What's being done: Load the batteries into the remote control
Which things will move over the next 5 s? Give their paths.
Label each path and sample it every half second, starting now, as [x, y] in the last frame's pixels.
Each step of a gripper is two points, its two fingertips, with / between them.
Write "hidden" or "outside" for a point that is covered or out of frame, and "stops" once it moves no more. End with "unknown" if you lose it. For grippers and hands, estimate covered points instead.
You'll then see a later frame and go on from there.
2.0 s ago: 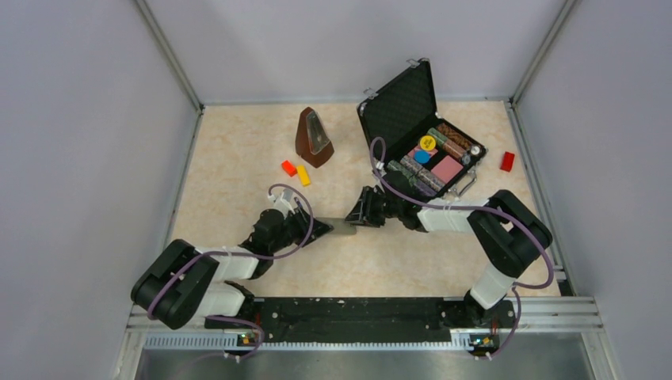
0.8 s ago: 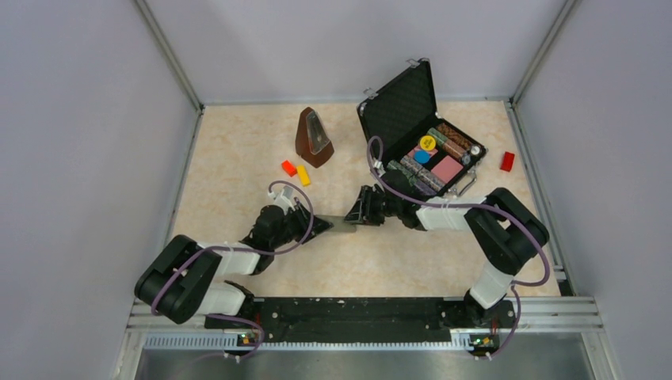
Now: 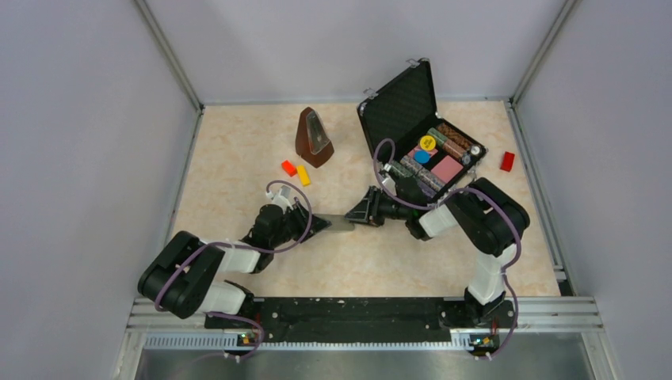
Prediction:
grey remote control: [330, 222] [329, 220] [328, 217] [330, 221] [332, 225] [337, 230] [339, 228] [329, 202] [319, 179] stops
grey battery cover: [342, 223] [341, 220] [338, 212] [353, 229] [368, 246] [377, 257] stops
robot's left gripper: [326, 228]/[330, 225] [325, 226]/[329, 223] [325, 225]/[329, 222] [325, 233]/[330, 231] [317, 236]/[322, 235] [327, 228]/[331, 231] [332, 228]/[334, 232] [328, 207]/[334, 217] [317, 172]/[324, 179] [311, 159]/[319, 162] [316, 158]/[322, 160]
robot's right gripper: [342, 217]/[347, 220] [342, 212]/[346, 216] [339, 201]/[343, 204] [345, 199]/[352, 202] [352, 214]/[362, 208] [350, 226]/[356, 211] [351, 244]/[350, 231] [340, 230]/[339, 226] [321, 199]/[320, 197] [318, 200]/[317, 198] [317, 205]/[316, 204]

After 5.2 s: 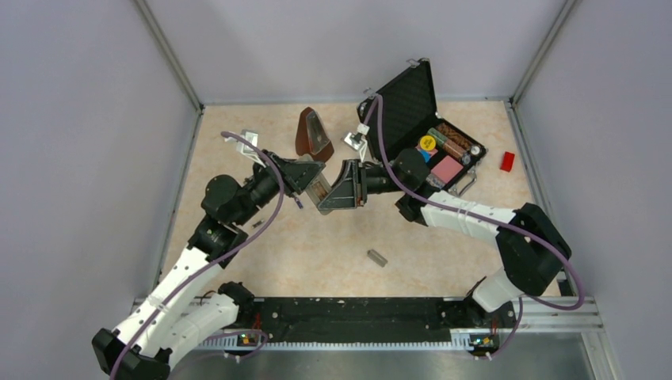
grey remote control: [315, 185] [272, 192] [226, 213] [222, 220] [226, 220] [247, 218] [254, 215] [257, 215] [266, 211] stops
blue-purple battery: [298, 203] [298, 203] [298, 203] hidden hidden [371, 222] [387, 233] stops
robot's left gripper: [317, 161]/[322, 162] [255, 172]/[262, 169] [203, 195]/[210, 189] [200, 200]/[207, 194] [204, 200]/[212, 195] [237, 196]/[245, 193] [244, 195]/[251, 191] [247, 195]/[254, 191] [267, 188]/[274, 187] stops
robot's right gripper: [317, 206]/[316, 205] [317, 189]/[326, 185] [293, 198]/[304, 193] [293, 199]/[298, 196] [307, 202]/[308, 201] [383, 216]/[384, 216] [393, 229]/[394, 230] [383, 213]/[401, 221] [383, 221]/[395, 208] [389, 236]/[394, 219] [385, 233]/[387, 219]

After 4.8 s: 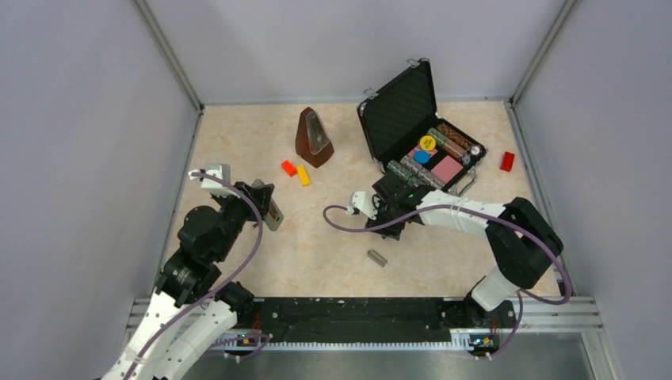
grey remote control: [267, 206] [267, 206] [266, 205] [284, 205] [313, 197] [333, 193] [332, 195] stops
blue-purple battery: [387, 233] hidden hidden hidden hidden [343, 193] [341, 196] [339, 198] stops
robot's left gripper: [264, 184]/[272, 184] [264, 184]/[272, 184] [262, 184]/[270, 183] [283, 182]/[290, 183] [330, 174]/[333, 172] [339, 167]/[342, 164] [338, 174]/[342, 171] stops
robot's right gripper: [386, 234]/[389, 218] [385, 233]/[386, 223] [380, 228]/[380, 227] [366, 188]/[366, 187] [364, 166]/[364, 166] [341, 188]/[342, 188] [336, 189]/[337, 189] [334, 189]/[335, 189] [334, 194]/[334, 194] [331, 197]/[336, 193] [334, 198]/[353, 187]

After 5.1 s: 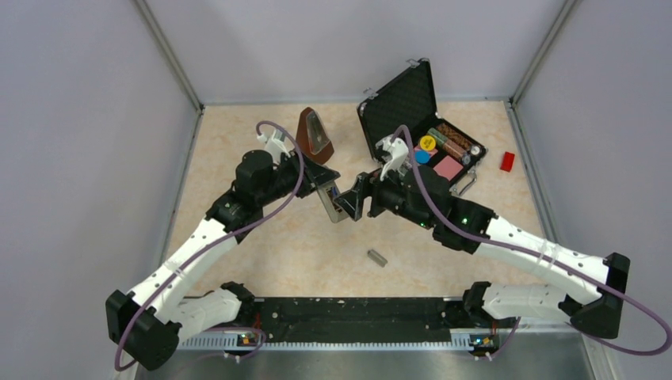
grey remote control: [330, 198] [331, 192] [331, 187] [330, 185] [329, 186] [329, 189] [327, 188] [327, 191] [326, 189] [318, 188] [309, 191]
blue-purple battery: [335, 199] [334, 193] [334, 187] [335, 186] [333, 187] [332, 190] [331, 189] [331, 191] [329, 188] [321, 187] [311, 190]
robot's left gripper: [334, 177]/[338, 173] [333, 168]/[337, 165] [332, 162]/[336, 159] [331, 160]/[335, 157] [329, 160]/[333, 158] [331, 163]/[335, 161] [329, 162]/[333, 160] [329, 166]/[332, 162] [326, 162]/[329, 158] [320, 159]/[321, 153] [318, 162]/[321, 160]
robot's right gripper: [335, 197]/[355, 186] [347, 183]/[368, 195] [332, 175]/[346, 196] [328, 173]/[338, 195] [330, 174]/[336, 193] [327, 175]/[333, 194] [327, 177]/[332, 193] [325, 178]/[329, 189] [325, 175]/[326, 182] [326, 172]/[328, 176] [334, 169]/[347, 174]

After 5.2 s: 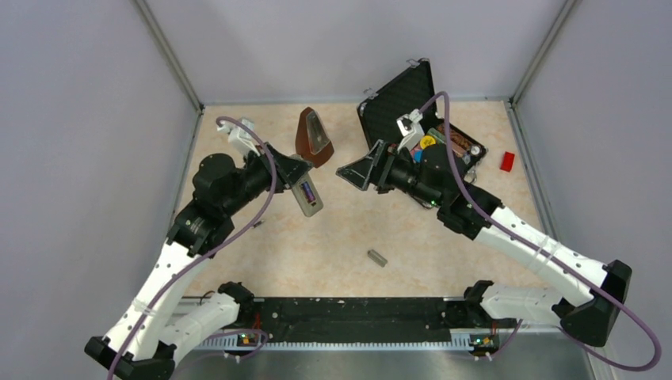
grey remote control: [304, 192] [237, 201] [180, 216] [184, 218] [188, 218] [194, 216] [217, 212] [235, 209] [240, 208] [251, 214] [258, 219]
blue-purple battery: [307, 192] [240, 200] [184, 213] [187, 214] [191, 215] [197, 213] [221, 209] [238, 205] [243, 204] [255, 212] [262, 217]
black battery: [257, 224] [257, 224] hidden hidden hidden hidden hidden hidden [357, 238] stops
robot's left gripper: [304, 163]/[309, 162] [214, 178]/[222, 173] [149, 196]/[156, 188] [156, 197]/[164, 190] [159, 197]/[167, 190] [165, 194]/[172, 188] [195, 187]/[202, 182] [221, 184]/[228, 179] [223, 183]/[231, 178] [235, 193]/[242, 188] [249, 197]/[256, 194]
robot's right gripper: [338, 170]/[354, 170] [287, 219]/[302, 204] [266, 233]/[272, 212] [254, 234]/[256, 214] [257, 229]/[258, 217] [262, 225]/[262, 225] [329, 237]/[329, 237] [356, 239]/[356, 232] [345, 217]/[351, 206] [355, 227]/[365, 233] [351, 222]/[356, 231]

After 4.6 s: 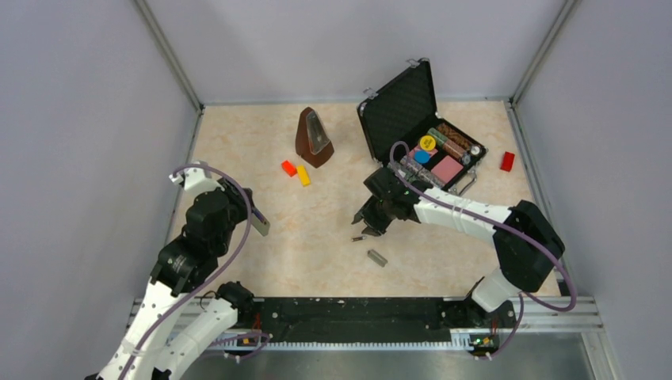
grey remote control: [254, 216] [259, 219] [255, 218] [254, 217] [254, 217] [260, 216] [285, 212] [317, 200] [332, 184] [313, 180] [301, 188]
blue-purple battery: [258, 214] [264, 218] [259, 217] [258, 216] [258, 216] [264, 216] [289, 214] [321, 206] [336, 187] [317, 183] [304, 190]
black battery: [357, 238] [357, 238] [357, 238] [357, 238] [358, 240] [361, 233] [372, 202] [371, 178] [340, 180] [319, 181] [306, 189]
robot's left gripper: [242, 194]/[249, 190] [249, 197]/[256, 193] [245, 196]/[252, 193] [243, 196]/[250, 192] [241, 196]/[249, 192] [241, 196]/[249, 192] [267, 194]/[274, 192] [324, 177]/[328, 178] [339, 155]/[341, 154] [312, 149]/[316, 147] [294, 167]/[298, 164]
robot's right gripper: [354, 223]/[362, 230] [349, 226]/[354, 235] [351, 227]/[354, 236] [354, 231]/[357, 239] [356, 234]/[358, 239] [360, 241]/[360, 243] [362, 211]/[362, 212] [373, 172]/[373, 172] [337, 173]/[337, 173] [368, 154]/[368, 154] [388, 222]/[388, 222]

